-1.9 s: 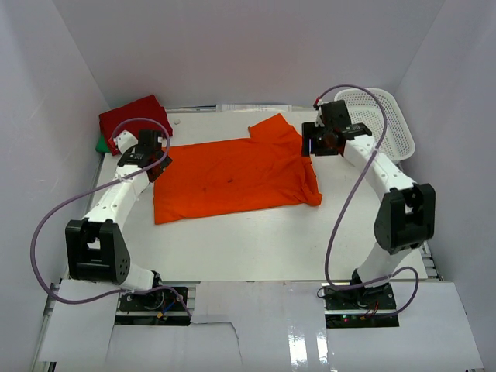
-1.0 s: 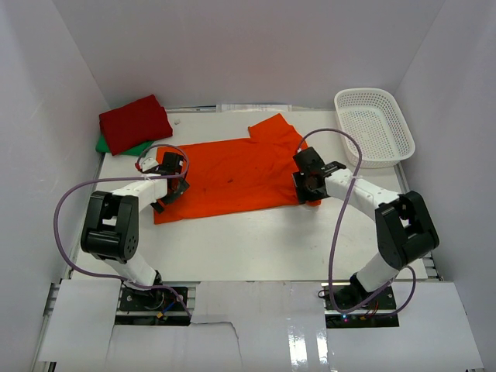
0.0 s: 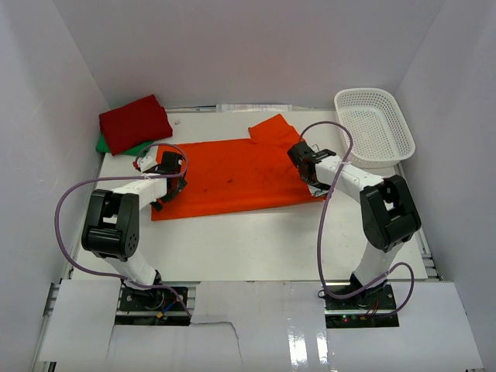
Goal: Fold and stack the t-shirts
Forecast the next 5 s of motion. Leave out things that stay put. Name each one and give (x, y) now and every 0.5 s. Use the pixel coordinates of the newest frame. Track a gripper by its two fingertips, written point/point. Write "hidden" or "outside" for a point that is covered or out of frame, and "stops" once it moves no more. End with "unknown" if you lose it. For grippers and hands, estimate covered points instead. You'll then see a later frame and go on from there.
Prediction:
orange t-shirt: (237, 172) (237, 176) (236, 177) (236, 177) (236, 177) (236, 177) (237, 177) (241, 177) (251, 186) (254, 193) (256, 200)
robot's left gripper: (159, 205)/(175, 189) (157, 207)/(174, 191) (149, 171)/(167, 153) (145, 157)/(163, 143) (147, 163)/(166, 151) (159, 179)/(180, 166) (166, 198)/(186, 184) (172, 207)/(191, 194) (179, 215)/(199, 202) (181, 235)/(201, 221) (190, 211)/(213, 199)
robot's right gripper: (329, 194)/(330, 193) (336, 192)/(347, 189) (293, 126)/(306, 125) (288, 119)/(303, 120) (284, 150)/(298, 149) (278, 165)/(293, 162) (289, 191)/(292, 190) (295, 199)/(300, 198) (306, 213)/(312, 212) (313, 228)/(321, 227) (305, 188)/(320, 186)

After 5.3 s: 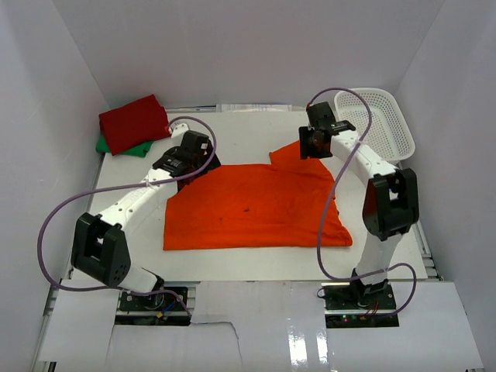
robot's left gripper: (189, 173)/(212, 162) (175, 176)/(195, 166) (173, 170)/(193, 159) (168, 173)/(187, 161) (170, 175)/(183, 165) (168, 166)/(177, 159) (168, 167)/(180, 158) (171, 170)/(180, 166) (175, 168)/(176, 168) (175, 171)/(176, 171) (172, 177)/(173, 176)
robot's right gripper: (304, 158)/(318, 157) (298, 141)/(310, 141) (299, 142)/(307, 141) (301, 141)/(304, 141) (300, 141)/(304, 140) (300, 141)/(303, 140) (300, 141)/(303, 140) (300, 141)/(304, 140) (301, 139)/(301, 139) (305, 130)/(305, 130) (310, 145)/(310, 145)

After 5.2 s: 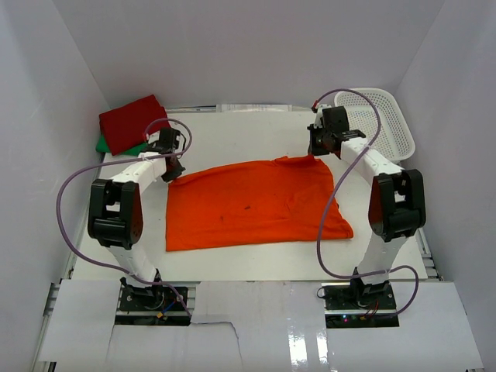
orange t-shirt: (257, 204) (257, 205) (257, 208) (257, 214) stops
robot's left gripper: (173, 178)/(174, 177) (174, 182)/(175, 182) (171, 185)/(172, 185) (170, 194)/(170, 194) (169, 193)/(169, 193) (165, 211)/(176, 203) (162, 199)/(183, 186) (199, 184)/(220, 177) (202, 181)/(224, 174) (203, 184)/(224, 177) (203, 185)/(224, 178)
robot's right gripper: (309, 151)/(309, 151) (311, 156)/(311, 156) (318, 166)/(318, 166) (326, 184)/(326, 184) (329, 194)/(329, 194) (330, 206)/(335, 206) (323, 196)/(336, 196) (289, 195)/(300, 194) (286, 203)/(290, 202) (282, 211)/(283, 211) (287, 204)/(296, 202)

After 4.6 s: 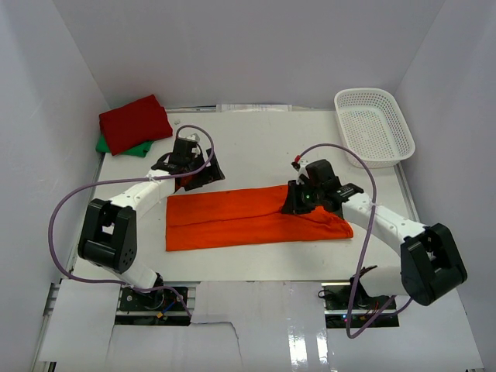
orange t-shirt: (258, 216) (258, 216) (258, 216) (258, 216) (258, 216) (258, 216) (258, 216) (253, 215) (246, 210) (237, 192) (250, 190)
robot's left gripper: (203, 184)/(224, 177) (203, 185)/(224, 178) (203, 185)/(224, 178) (203, 185)/(224, 178) (203, 185)/(224, 178) (203, 187)/(224, 180) (202, 194)/(223, 188) (185, 201)/(206, 191) (182, 201)/(202, 190) (192, 212)/(211, 198) (225, 227)/(245, 214)
robot's right gripper: (282, 211)/(284, 211) (288, 206)/(297, 204) (293, 203)/(294, 202) (290, 202)/(297, 200) (293, 201)/(294, 201) (285, 216)/(286, 216) (291, 220)/(298, 220) (311, 233)/(311, 233) (307, 222)/(307, 222) (287, 166)/(287, 166) (284, 143)/(284, 143)

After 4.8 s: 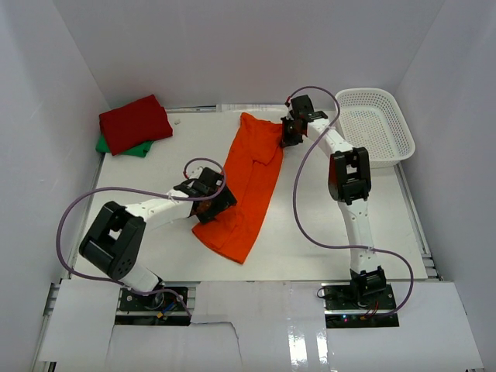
orange t-shirt: (246, 188) (258, 192) (261, 193) (261, 193) (261, 193) (260, 193) (260, 193) (260, 193) (259, 190) (258, 187) (259, 179)
robot's left gripper: (215, 219)/(235, 205) (236, 242)/(256, 229) (235, 241)/(258, 230) (220, 233)/(244, 224) (211, 254)/(235, 247) (227, 257)/(246, 252) (224, 269)/(241, 263) (229, 266)/(238, 263) (231, 259)/(231, 259) (225, 248)/(225, 248) (235, 226)/(235, 226)
robot's right gripper: (282, 146)/(282, 146) (285, 139)/(286, 139) (277, 132)/(286, 133) (291, 168)/(299, 168) (291, 244)/(299, 244) (284, 259)/(290, 259) (285, 261)/(291, 262) (286, 263)/(290, 263) (288, 264)/(288, 264) (287, 252)/(287, 252) (284, 223)/(284, 223)

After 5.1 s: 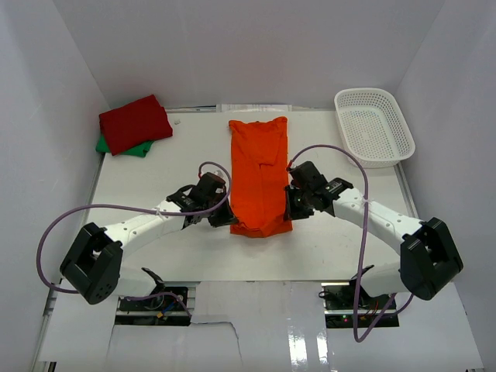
orange t-shirt: (260, 177) (260, 173) (260, 169) (260, 166) stops
robot's left gripper: (237, 222)/(237, 222) (238, 202)/(238, 202) (233, 187)/(233, 187) (233, 177)/(233, 177) (229, 162)/(243, 157) (222, 167)/(243, 159) (246, 190)/(263, 186) (248, 193)/(264, 189) (243, 195)/(262, 191) (223, 202)/(243, 195) (223, 206)/(241, 199)
robot's right gripper: (285, 219)/(285, 219) (288, 204)/(288, 204) (286, 187)/(286, 187) (283, 173)/(283, 173) (281, 165)/(286, 165) (279, 157)/(286, 157) (267, 178)/(269, 178) (263, 164)/(265, 164) (258, 133)/(263, 133) (284, 203)/(295, 204) (283, 211)/(293, 212)

